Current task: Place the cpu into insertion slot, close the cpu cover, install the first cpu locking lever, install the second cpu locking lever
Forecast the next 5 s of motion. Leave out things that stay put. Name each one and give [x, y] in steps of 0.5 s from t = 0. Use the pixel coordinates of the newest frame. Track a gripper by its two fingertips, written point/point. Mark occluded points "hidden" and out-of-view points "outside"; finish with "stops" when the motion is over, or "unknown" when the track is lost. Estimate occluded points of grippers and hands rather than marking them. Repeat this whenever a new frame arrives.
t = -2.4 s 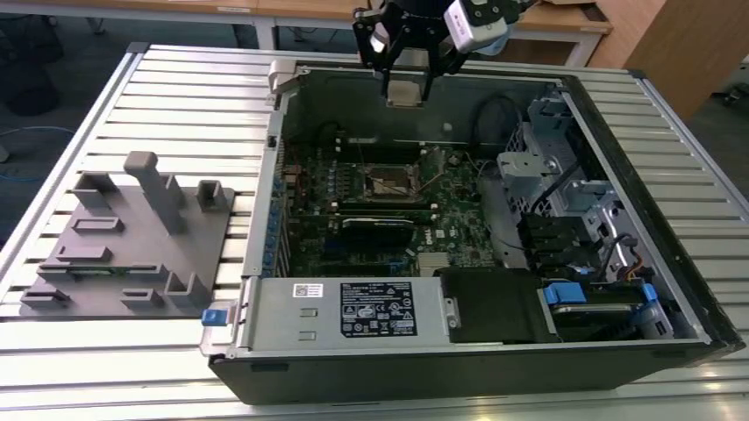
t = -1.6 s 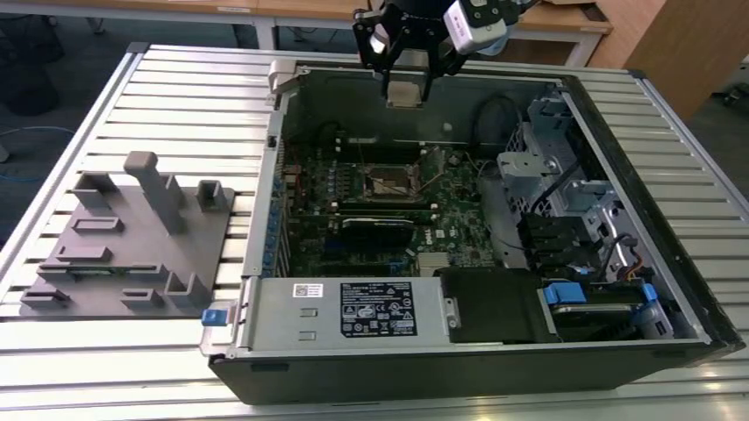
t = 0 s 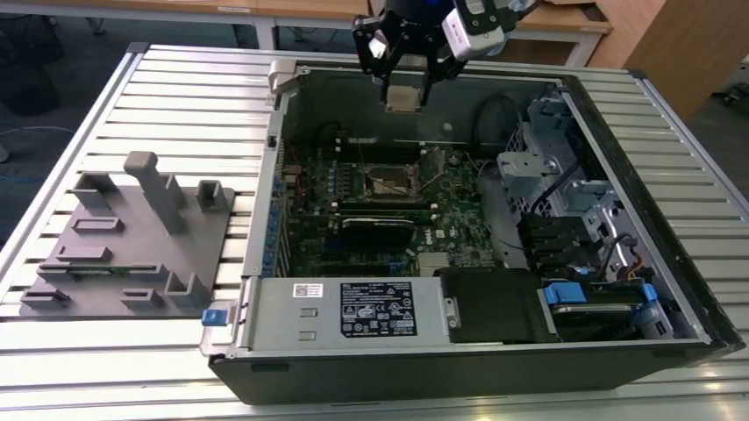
square silver CPU: [403, 99] [402, 104] [402, 108] [401, 111] [400, 113] [400, 115] [400, 117] [399, 120] stops
gripper: [419, 112]/[387, 110] [418, 116]/[386, 114] [418, 120]/[386, 118] [417, 123]/[385, 122] [417, 124]/[385, 123] [416, 126]/[385, 125] [416, 128]/[385, 127] [415, 131]/[384, 129] [415, 133]/[384, 131] stops

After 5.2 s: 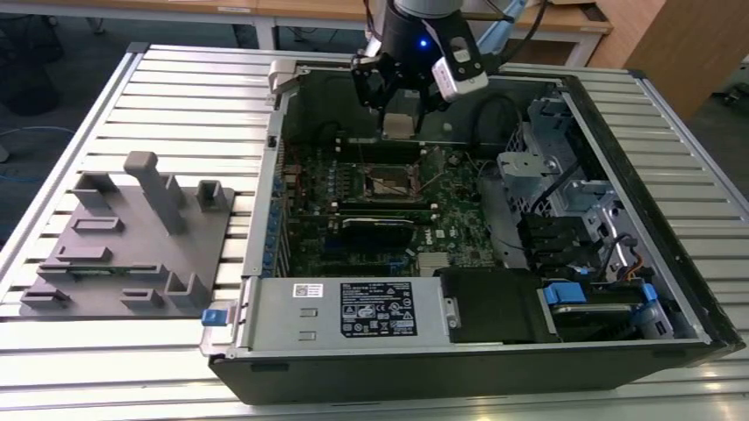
square silver CPU: [398, 126] [398, 128] [397, 130] [397, 132] [397, 134] [397, 136] [397, 138] stops

